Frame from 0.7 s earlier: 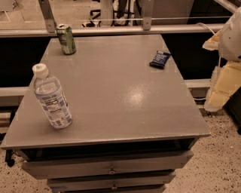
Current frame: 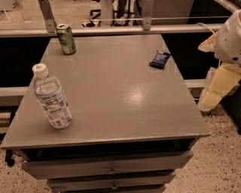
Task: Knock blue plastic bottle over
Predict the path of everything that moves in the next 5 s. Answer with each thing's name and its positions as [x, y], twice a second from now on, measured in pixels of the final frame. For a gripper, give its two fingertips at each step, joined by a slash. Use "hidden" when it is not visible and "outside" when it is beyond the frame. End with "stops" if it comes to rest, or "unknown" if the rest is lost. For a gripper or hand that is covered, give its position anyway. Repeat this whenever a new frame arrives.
clear plastic bottle with white cap: [53, 98] [53, 98] [53, 98] [53, 98] [53, 98] [52, 95] [60, 85] [72, 73] [85, 78] [98, 89] [111, 94]
robot gripper with yellow fingers: [202, 109]/[200, 48] [160, 114]/[158, 58] [118, 119]/[117, 69] [81, 123]/[80, 76] [53, 121]/[55, 80] [47, 111]/[51, 83] [53, 99]/[58, 77] [68, 89]/[70, 67] [85, 94]/[84, 71] [101, 103]/[98, 81] [113, 107]/[113, 87]

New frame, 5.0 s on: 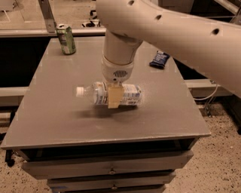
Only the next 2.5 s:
clear plastic bottle with white cap: [111, 94] [108, 96] [104, 98] [103, 100] [105, 102] [106, 103]
robot gripper with yellow fingers: [113, 107]/[113, 87] [110, 111]/[111, 84] [108, 115]/[109, 82] [109, 118]/[110, 80] [117, 118]/[118, 78] [122, 118]/[123, 76]

